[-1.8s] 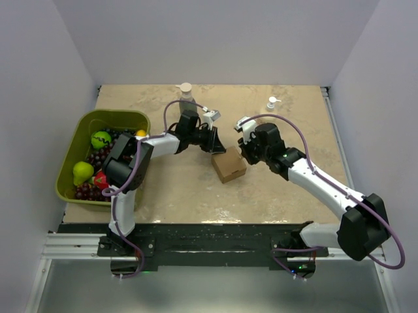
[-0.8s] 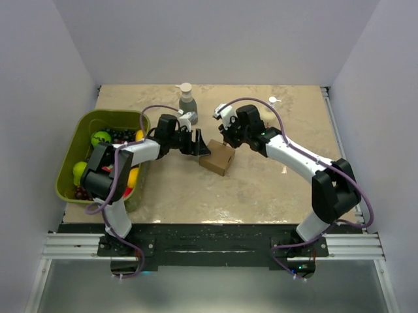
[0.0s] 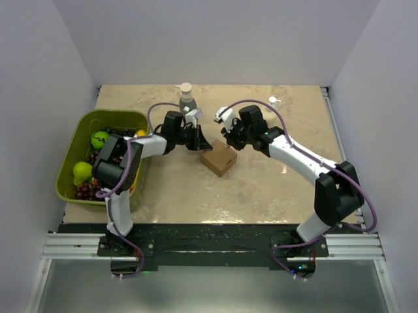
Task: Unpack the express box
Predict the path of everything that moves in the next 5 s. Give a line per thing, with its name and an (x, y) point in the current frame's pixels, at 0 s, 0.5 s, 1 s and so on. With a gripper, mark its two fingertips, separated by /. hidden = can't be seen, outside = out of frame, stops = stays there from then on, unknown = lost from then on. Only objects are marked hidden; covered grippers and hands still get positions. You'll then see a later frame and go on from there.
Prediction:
yellow utility knife: (232, 142) (235, 143) (239, 148) (245, 153) (251, 158) (251, 142) (244, 137) (242, 139) (240, 141) (234, 143) (228, 142)
robot's left gripper: (211, 148)/(211, 148) (213, 149)/(213, 149) (215, 151)/(215, 151) (215, 151)/(215, 151) (216, 151)/(216, 151) (212, 141)/(219, 146) (202, 140)/(212, 153) (194, 151)/(201, 169) (203, 170)/(204, 177) (203, 171)/(203, 178) (195, 160)/(197, 170)
robot's right gripper: (228, 143)/(229, 140) (232, 146)/(234, 143) (237, 151)/(239, 149) (242, 155)/(244, 154) (248, 158)/(251, 156) (249, 143)/(252, 141) (241, 137)/(244, 135) (239, 140)/(241, 138) (237, 142)/(240, 141) (230, 143)/(233, 142) (225, 142)/(227, 141)

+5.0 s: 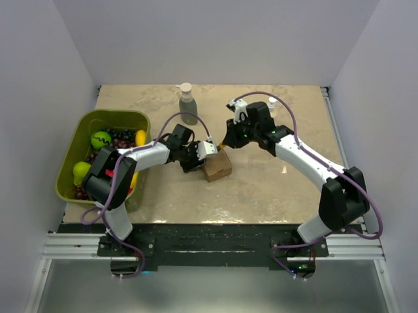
brown cardboard box: (215, 164) (215, 164) (215, 164) (215, 164) (215, 164) (215, 164) (215, 164) (207, 164) (200, 168) stops
yellow utility knife: (228, 142) (247, 128) (247, 137) (248, 146) (246, 145) (245, 142) (244, 137) (244, 137) (244, 138) (236, 145) (225, 157)
robot's left gripper: (194, 159)/(197, 169) (188, 137)/(197, 157) (194, 150)/(204, 161) (200, 158)/(203, 161) (198, 162)/(202, 164) (184, 170)/(193, 173) (197, 152)/(208, 156) (188, 166)/(198, 169) (182, 173)/(193, 178) (175, 155)/(187, 164) (175, 135)/(188, 146)
robot's right gripper: (224, 142)/(227, 141) (243, 128)/(246, 127) (246, 146)/(249, 144) (245, 147)/(247, 146) (243, 144)/(246, 142) (242, 142)/(244, 141) (241, 138)/(243, 137) (240, 137)/(243, 136) (241, 139)/(243, 137) (239, 145)/(241, 143) (225, 172)/(226, 169)

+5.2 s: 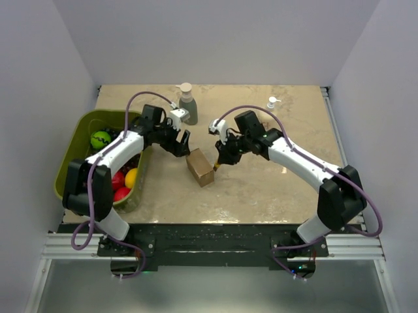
brown cardboard box: (200, 168) (200, 168) (199, 167) (197, 162) (195, 158) (195, 158) (195, 158) (196, 161) stops
yellow utility knife: (221, 161) (225, 167) (227, 169) (219, 154) (213, 138) (224, 118) (224, 124) (221, 131) (214, 135) (208, 138) (207, 140)
robot's left gripper: (176, 143)/(189, 152) (177, 160)/(189, 167) (181, 143)/(192, 150) (182, 157)/(192, 163) (182, 165)/(191, 170) (177, 136)/(188, 148) (185, 142)/(194, 149) (188, 157)/(195, 156) (189, 153)/(196, 151) stops
robot's right gripper: (219, 161)/(220, 159) (223, 144)/(224, 141) (223, 176)/(224, 173) (214, 159)/(215, 156) (210, 141)/(211, 139) (228, 116)/(231, 114) (222, 126)/(225, 125) (218, 131)/(221, 129) (210, 136)/(213, 135) (204, 137)/(207, 135) (204, 141)/(207, 139)

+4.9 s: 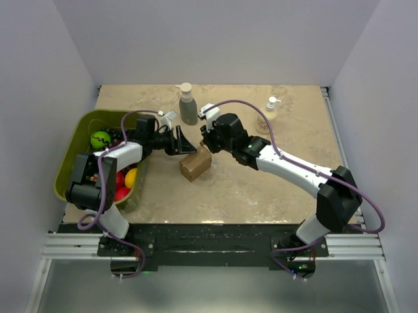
yellow utility knife: (207, 140) (207, 140) (207, 140) (207, 140) (208, 141) (208, 142) (208, 142) (213, 146) (214, 146) (212, 141) (211, 139)
robot's right gripper: (204, 140)/(207, 138) (205, 140)/(207, 138) (205, 140)/(208, 137) (205, 140)/(207, 138) (205, 142)/(208, 140) (206, 144)/(209, 142) (206, 144)/(208, 142) (212, 148)/(214, 146) (214, 150)/(216, 148) (211, 141)/(214, 139) (208, 140)/(210, 137)

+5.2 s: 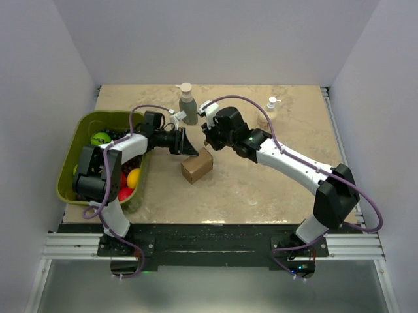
yellow utility knife: (210, 139) (210, 140) (211, 142) (217, 146) (221, 145) (227, 156) (220, 152) (216, 139) (228, 146) (213, 143) (212, 127)
robot's left gripper: (195, 154)/(198, 154) (195, 154)/(198, 154) (195, 154)/(198, 154) (196, 153)/(198, 153) (197, 152)/(199, 152) (196, 143)/(202, 145) (181, 157)/(186, 158) (187, 161)/(189, 162) (182, 167)/(184, 169) (192, 178)/(194, 180) (201, 169)/(201, 175)
robot's right gripper: (207, 140)/(210, 137) (207, 141)/(209, 139) (207, 142)/(210, 140) (214, 149)/(216, 146) (218, 147)/(221, 145) (231, 162)/(233, 160) (215, 154)/(217, 152) (204, 134)/(207, 132) (230, 151)/(232, 148) (205, 141)/(206, 139) (211, 122)/(213, 120)

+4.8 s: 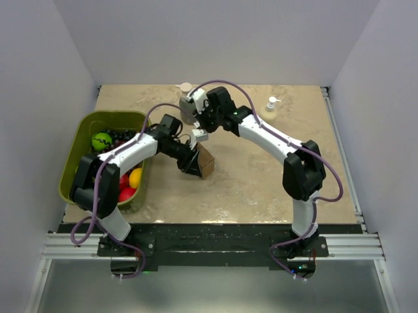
yellow utility knife: (204, 124) (230, 135) (225, 156) (226, 139) (228, 123) (225, 128) (219, 135) (218, 136) stops
robot's left gripper: (201, 171)/(202, 175) (197, 144)/(200, 152) (188, 145)/(195, 149) (185, 154)/(192, 157) (184, 139)/(191, 144) (192, 144)/(198, 147) (194, 151)/(199, 151) stops
robot's right gripper: (203, 125)/(205, 123) (227, 137)/(228, 134) (222, 159)/(223, 156) (214, 136)/(216, 134) (231, 116)/(234, 114) (223, 128)/(226, 127) (217, 133)/(220, 132) (214, 135)/(216, 134) (213, 134)/(216, 132) stops

